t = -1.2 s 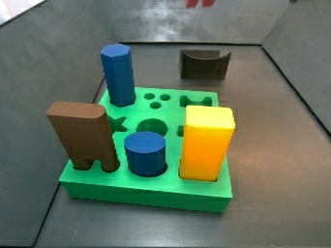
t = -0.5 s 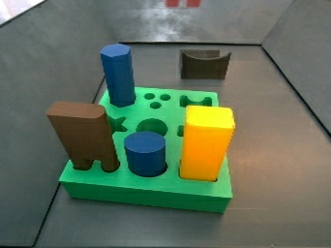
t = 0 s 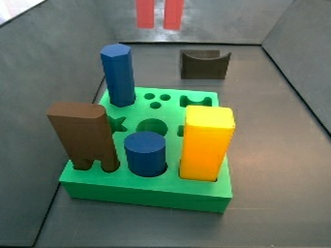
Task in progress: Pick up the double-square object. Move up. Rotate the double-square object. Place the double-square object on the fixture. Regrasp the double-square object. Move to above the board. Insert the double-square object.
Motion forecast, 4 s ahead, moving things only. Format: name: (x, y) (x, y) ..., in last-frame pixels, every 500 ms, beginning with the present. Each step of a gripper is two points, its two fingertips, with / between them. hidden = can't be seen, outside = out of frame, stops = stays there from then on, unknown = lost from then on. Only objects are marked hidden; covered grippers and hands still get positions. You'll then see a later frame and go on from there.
red double-square peg: (159, 14) (154, 20) (157, 23) (185, 38) (204, 58) (206, 78) (207, 84) (207, 91) (205, 101)
gripper: outside outside outside outside (227, 51)/(197, 49) (224, 63)/(195, 60) (222, 70)/(194, 68) (224, 78)/(197, 76) (218, 101)/(193, 99)

